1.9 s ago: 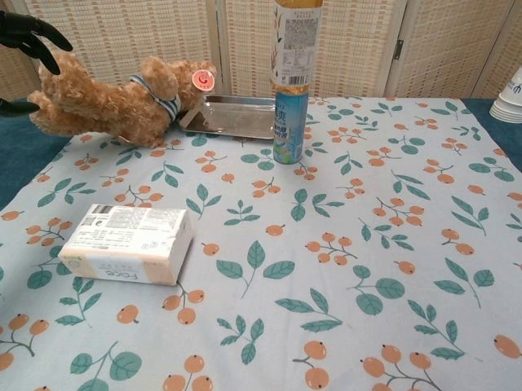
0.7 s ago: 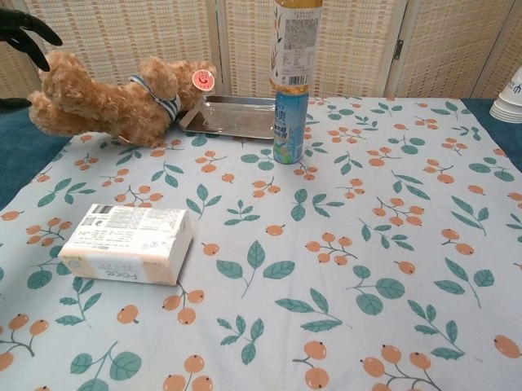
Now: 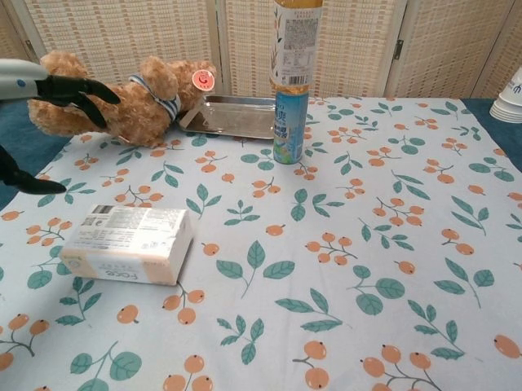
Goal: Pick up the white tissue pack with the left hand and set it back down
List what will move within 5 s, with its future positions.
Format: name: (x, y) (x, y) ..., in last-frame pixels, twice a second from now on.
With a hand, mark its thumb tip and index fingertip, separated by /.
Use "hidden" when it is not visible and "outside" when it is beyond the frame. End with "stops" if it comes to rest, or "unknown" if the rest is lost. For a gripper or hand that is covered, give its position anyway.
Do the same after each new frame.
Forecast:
white tissue pack: (128, 244) (128, 244) (128, 244) (128, 244) (128, 246) (139, 233) (183, 171) (200, 140) (194, 155) (193, 171) (191, 182)
left robot hand: (64, 189)/(118, 102) (129, 239)/(172, 152) (143, 256)/(182, 172) (151, 267)/(188, 186) (152, 273)/(185, 203) (165, 256)/(190, 194) (201, 175)/(198, 115) (210, 129)/(186, 80) (201, 142)/(172, 100) (199, 163)/(174, 117) (196, 174)/(171, 128)

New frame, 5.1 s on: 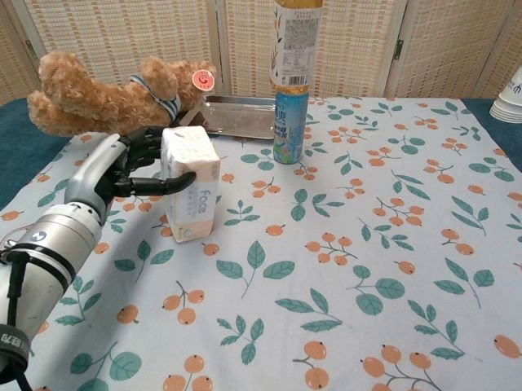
white tissue pack: (190, 183) (188, 186) (179, 187) (179, 187) (179, 187) (179, 187) (179, 187) (179, 187) (179, 187) (179, 187) (173, 190)
left robot hand: (195, 175)/(170, 130) (197, 182)/(166, 120) (193, 170)/(159, 103) (188, 114)/(164, 39) (169, 125)/(185, 50) (171, 149)/(208, 76) (181, 165)/(211, 94) (180, 173)/(203, 105) (180, 178)/(200, 112) (172, 183)/(191, 118) (165, 185)/(179, 133)

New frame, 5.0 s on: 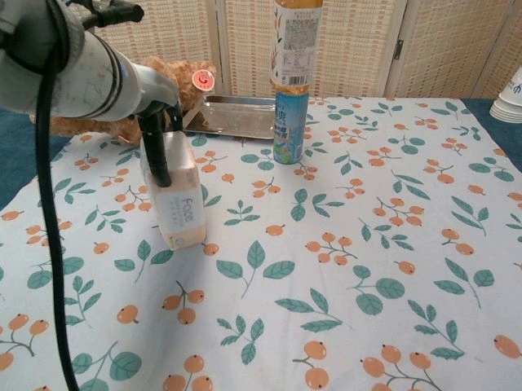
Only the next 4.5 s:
white tissue pack: (173, 190) (213, 147) (254, 88) (221, 107) (197, 151) (188, 177) (183, 189) (181, 194) (175, 203) (171, 206)
left robot hand: (165, 185)/(179, 133) (201, 144)/(207, 86) (227, 91)/(215, 35) (183, 119)/(174, 61) (160, 166)/(155, 109) (151, 192)/(150, 134) (148, 203)/(148, 148) (146, 212)/(151, 153) (141, 207)/(145, 138) (126, 141)/(128, 75)

